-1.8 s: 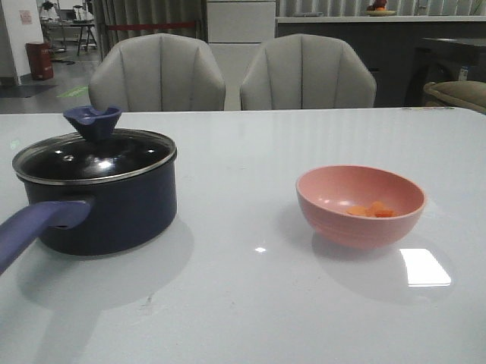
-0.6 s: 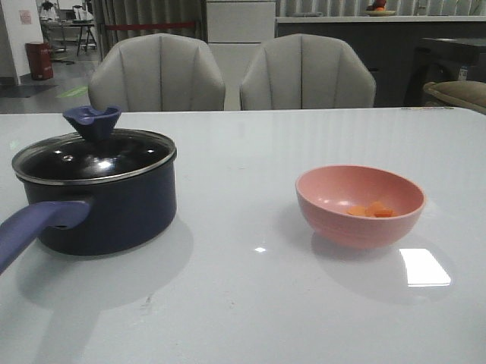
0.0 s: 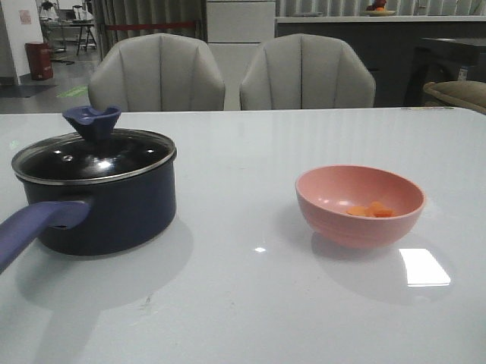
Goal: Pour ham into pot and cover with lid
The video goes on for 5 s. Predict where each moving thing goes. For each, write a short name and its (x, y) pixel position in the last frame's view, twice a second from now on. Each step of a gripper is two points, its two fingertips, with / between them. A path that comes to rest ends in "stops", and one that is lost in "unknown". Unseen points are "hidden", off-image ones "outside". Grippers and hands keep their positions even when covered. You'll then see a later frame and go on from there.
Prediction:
glass lid with blue knob: (94, 152) (94, 152) (94, 152) (94, 152) (94, 152) (94, 152) (94, 152) (94, 152) (94, 152) (94, 152) (90, 139)
robot's left gripper: outside outside outside outside outside outside/(61, 85) (117, 124)/(173, 116) (121, 154)/(176, 149) (125, 167)/(178, 164) (131, 175)/(174, 172) (131, 173)/(174, 170)

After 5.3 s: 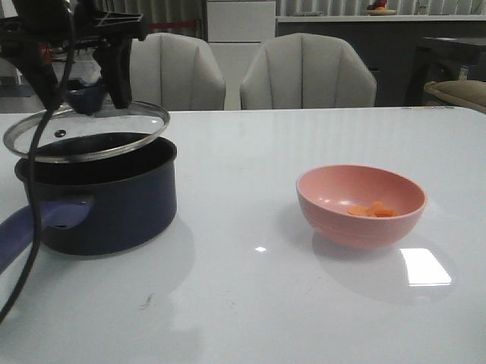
glass lid with blue knob: (87, 127) (34, 105) hidden hidden hidden hidden hidden hidden hidden hidden hidden
robot's left gripper: (124, 149)/(167, 145) (0, 108)/(48, 106) outside outside outside outside outside outside outside stops

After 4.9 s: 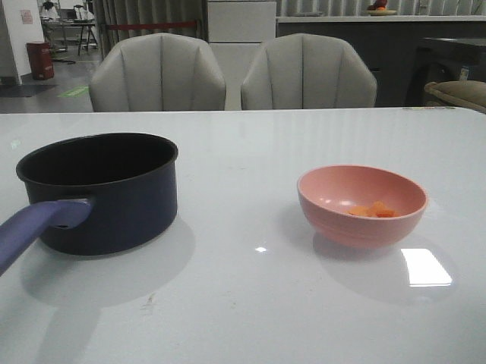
pink bowl: (361, 206) (361, 206) (361, 206) (361, 206) (357, 198) (298, 129) (148, 51) (92, 57) (86, 66) (87, 71) (77, 61)
orange ham slices: (371, 212) (371, 212) (371, 212) (371, 212) (364, 205) (303, 142) (152, 83) (105, 101) (106, 126) hidden hidden
robot's right gripper: outside outside (446, 95)/outside (393, 153)/(441, 158) (395, 170)/(411, 173) (341, 71)/(355, 72) outside outside outside outside outside

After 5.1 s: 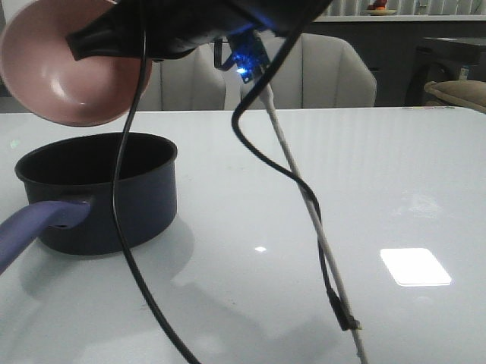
pink bowl: (75, 59) (119, 59) (325, 113) (361, 172) (345, 195) stops
robot's right gripper: outside outside (351, 62)/(366, 61) (392, 134)/(406, 134) (368, 152)/(399, 154) (390, 79)/(427, 79) outside outside stops

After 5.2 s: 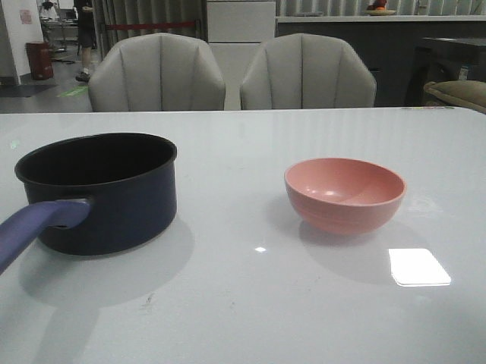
robot's left gripper: outside outside outside outside outside outside outside outside outside/(10, 109) (106, 125)/(147, 120) (128, 161)/(168, 158)

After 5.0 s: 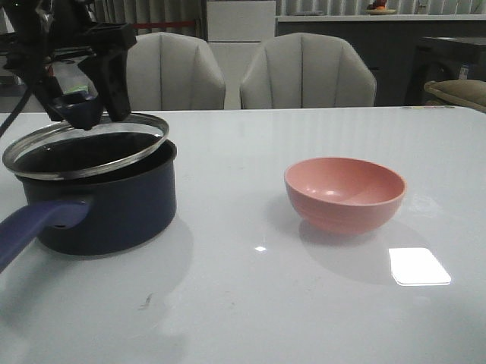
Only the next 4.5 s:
glass lid with blue knob: (86, 142) (91, 146) (91, 152) stops
robot's left gripper: (128, 160)/(167, 157) (135, 165)/(173, 163) (131, 170)/(170, 169) (135, 153)/(184, 151) (85, 55)/(144, 49) outside outside stops

